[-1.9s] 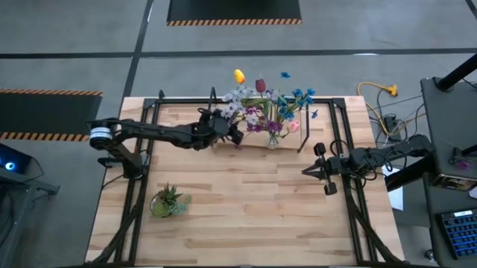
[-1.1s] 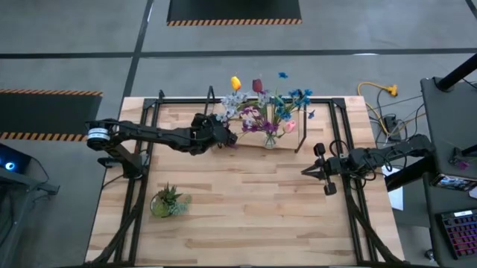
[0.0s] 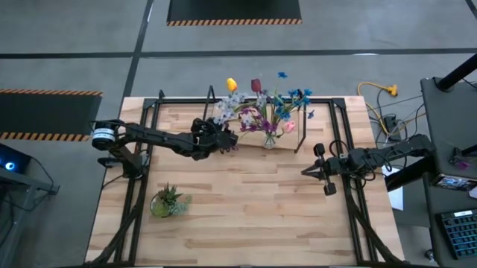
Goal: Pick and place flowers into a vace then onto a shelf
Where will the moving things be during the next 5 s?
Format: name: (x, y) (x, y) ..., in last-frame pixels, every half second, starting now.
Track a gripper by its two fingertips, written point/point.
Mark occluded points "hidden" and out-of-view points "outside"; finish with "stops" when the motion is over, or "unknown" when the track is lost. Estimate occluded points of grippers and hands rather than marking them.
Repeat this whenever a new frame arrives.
robot's left gripper: (220, 120)/(227, 123) (220, 119)/(229, 124) (218, 118)/(228, 123) (218, 119)/(228, 125) (212, 118)/(222, 124) (204, 129)/(211, 138) (205, 161)/(204, 167) (191, 160)/(191, 160) (188, 163)/(188, 163) (187, 171)/(187, 171) (185, 170)/(185, 170)
robot's right gripper: (301, 173)/(301, 173) (301, 173)/(301, 173) (301, 173)/(301, 173) (301, 173)/(301, 173) (301, 173)/(301, 173) (301, 173)/(301, 173) (301, 173)/(301, 173) (300, 163)/(300, 163) (305, 168)/(305, 168) stops

